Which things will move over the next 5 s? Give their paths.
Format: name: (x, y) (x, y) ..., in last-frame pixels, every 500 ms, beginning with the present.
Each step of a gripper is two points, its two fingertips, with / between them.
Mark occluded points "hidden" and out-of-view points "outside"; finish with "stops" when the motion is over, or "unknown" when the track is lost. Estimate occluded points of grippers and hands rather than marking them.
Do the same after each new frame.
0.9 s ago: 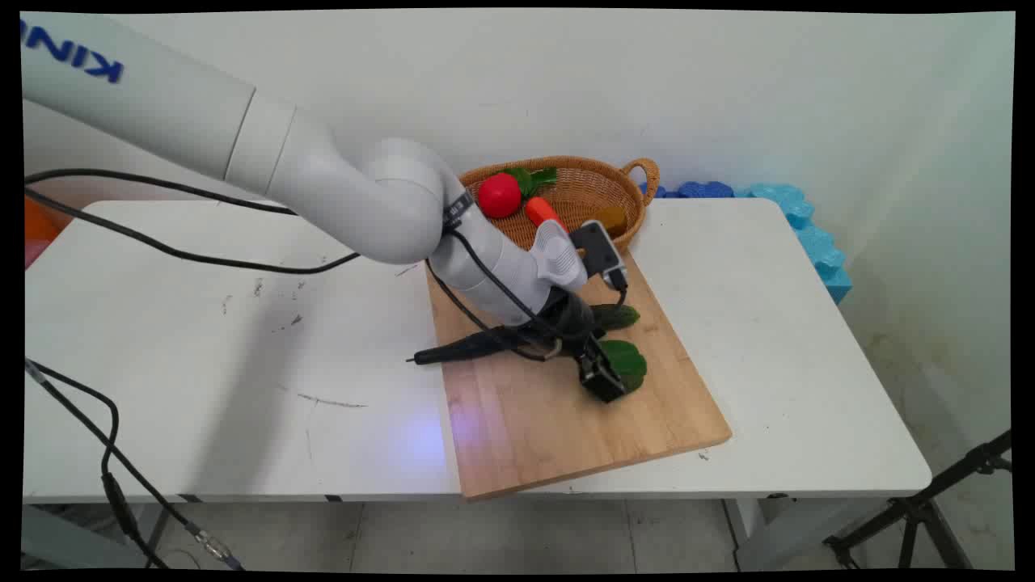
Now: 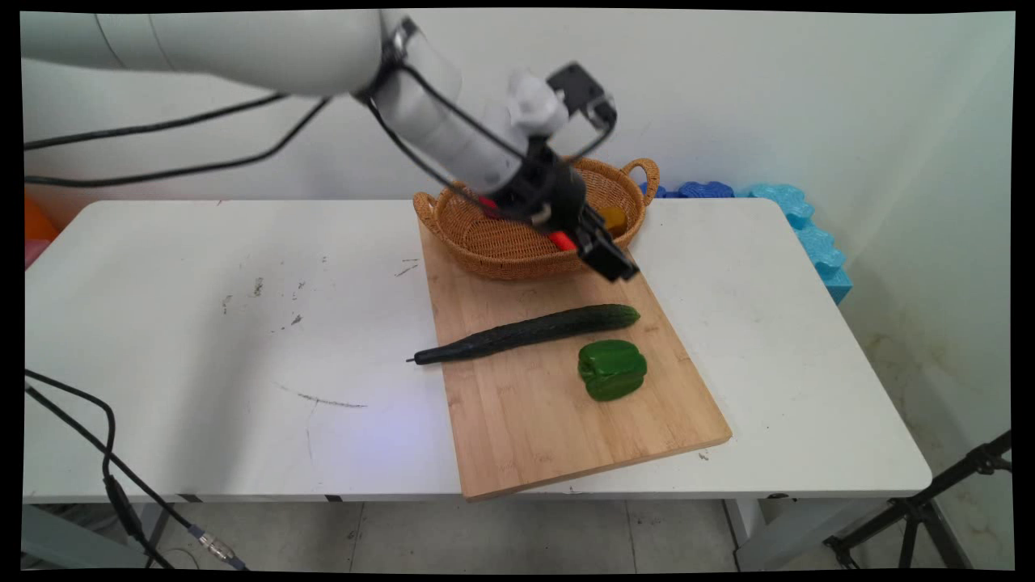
yellow-brown potato: (603, 225) (603, 225) (603, 225) (603, 225) (603, 225) (603, 225) (603, 225) (603, 215) (603, 203) (600, 177) (593, 149)
black robot gripper: (624, 276)/(613, 247) (601, 202)/(594, 189) (586, 172)/(581, 168) (596, 188)/(589, 190) (604, 201)/(595, 202) (610, 211)/(600, 210) (617, 222)/(604, 217) (616, 214)/(604, 208) (613, 204)/(602, 197) (608, 179)/(598, 171) (599, 153)/(591, 143)

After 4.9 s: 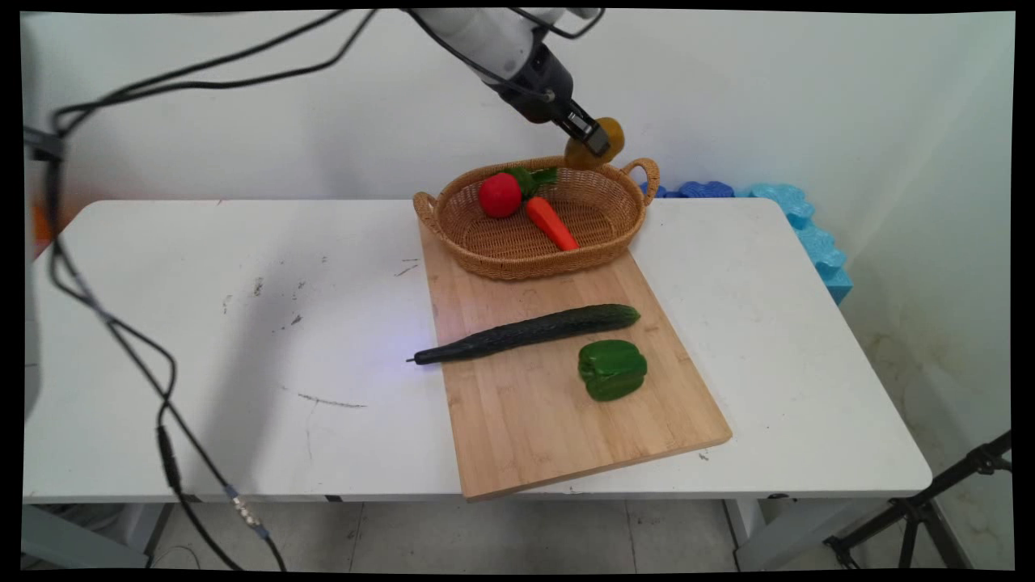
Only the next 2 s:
yellow-brown potato: (595, 144) (577, 183) (541, 260) (525, 327) (522, 367)
black robot gripper: (602, 147)/(593, 139) (579, 193)/(573, 173) (540, 273)/(538, 245) (522, 342)/(522, 309) (520, 381)/(520, 347)

